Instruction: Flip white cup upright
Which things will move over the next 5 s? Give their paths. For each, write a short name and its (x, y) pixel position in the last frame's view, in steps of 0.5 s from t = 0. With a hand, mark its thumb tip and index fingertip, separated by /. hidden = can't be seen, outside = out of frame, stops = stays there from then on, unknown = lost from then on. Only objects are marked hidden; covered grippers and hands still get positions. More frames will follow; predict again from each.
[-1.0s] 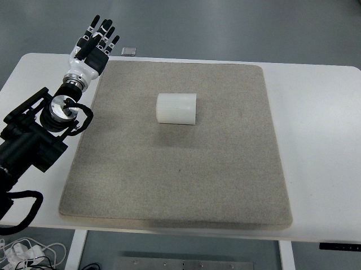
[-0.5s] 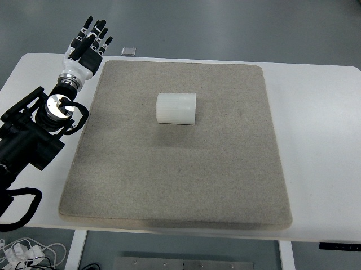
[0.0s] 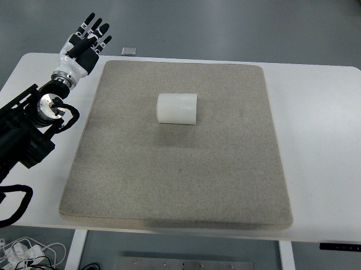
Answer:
white cup: (177, 109) (177, 109) (177, 109) (177, 109) (177, 109) (176, 111) (176, 110) (176, 108) (176, 96) (180, 79) (180, 62)
black and white robot hand: (107, 25)/(93, 13) (131, 19)/(118, 2) (156, 52)/(156, 14) (169, 82)/(178, 44) (179, 109)/(197, 76) (180, 122)/(200, 94) (179, 123)/(198, 95) (183, 123)/(202, 98) (185, 112)/(201, 84) (189, 90)/(200, 60) (185, 64)/(189, 32)

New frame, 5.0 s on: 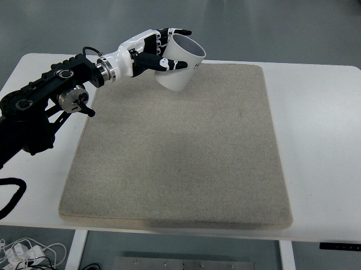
white cup: (180, 62) (167, 56) (156, 59) (159, 74) (160, 91) (160, 97) (160, 95) (154, 94) stops
black and white robot hand: (187, 65)/(191, 33) (169, 60)/(169, 23) (160, 64)/(156, 26) (163, 79)/(158, 43) (165, 97)/(162, 62) (166, 104)/(161, 68) (165, 101)/(156, 60) (163, 92)/(152, 49) (151, 72)/(136, 26) (129, 51)/(111, 11) (103, 42)/(87, 20)

